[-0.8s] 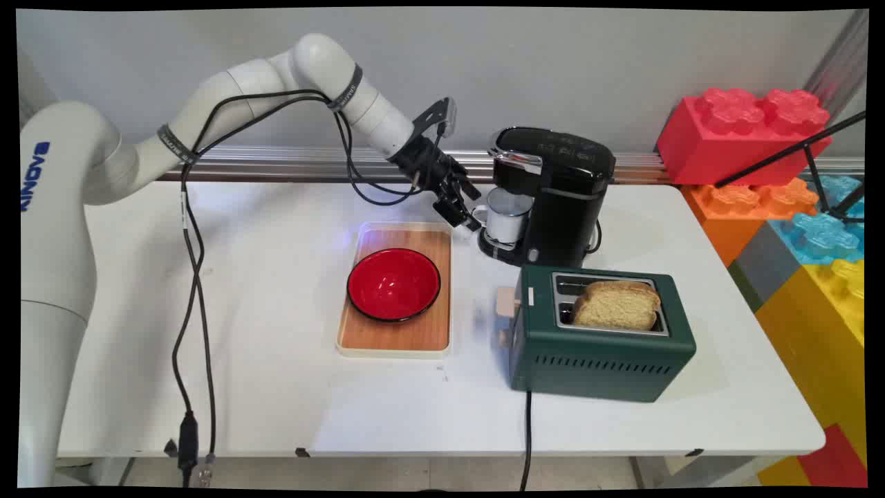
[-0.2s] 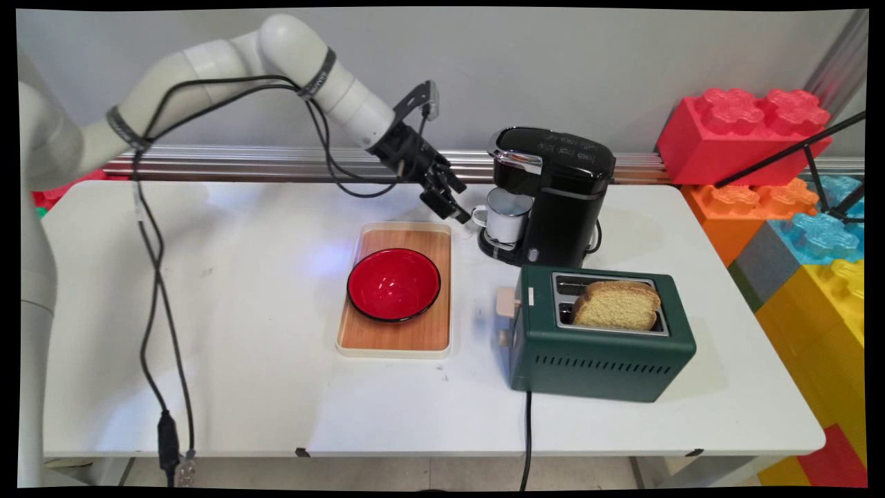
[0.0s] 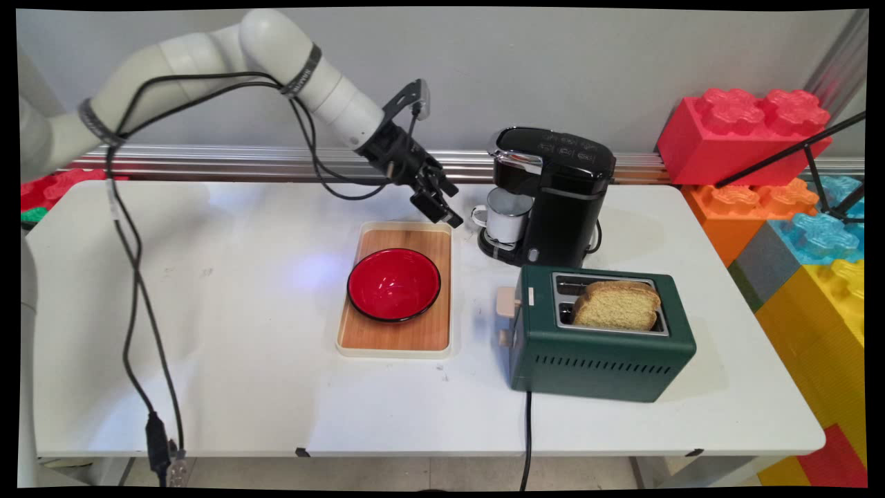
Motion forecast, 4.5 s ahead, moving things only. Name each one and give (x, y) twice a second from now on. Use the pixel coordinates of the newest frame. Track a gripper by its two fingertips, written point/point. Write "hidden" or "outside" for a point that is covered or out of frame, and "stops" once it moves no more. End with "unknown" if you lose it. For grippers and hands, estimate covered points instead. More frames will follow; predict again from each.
slice of bread: (617, 307) (617, 307) (617, 307) (617, 307) (617, 307) (617, 307) (617, 307) (616, 309) (615, 317) (613, 325)
beige toaster lever: (506, 302) (506, 302) (506, 302) (506, 302) (506, 302) (506, 302) (506, 302) (506, 305) (505, 314) (504, 322)
black robot gripper: (459, 224)/(455, 192) (455, 249)/(452, 214) (460, 273)/(459, 233) (477, 286)/(477, 251) (489, 287)/(490, 268) (497, 285)/(500, 279) (508, 294)/(511, 289) (514, 299)/(517, 294) (514, 308)/(517, 302) (514, 317)/(517, 311)

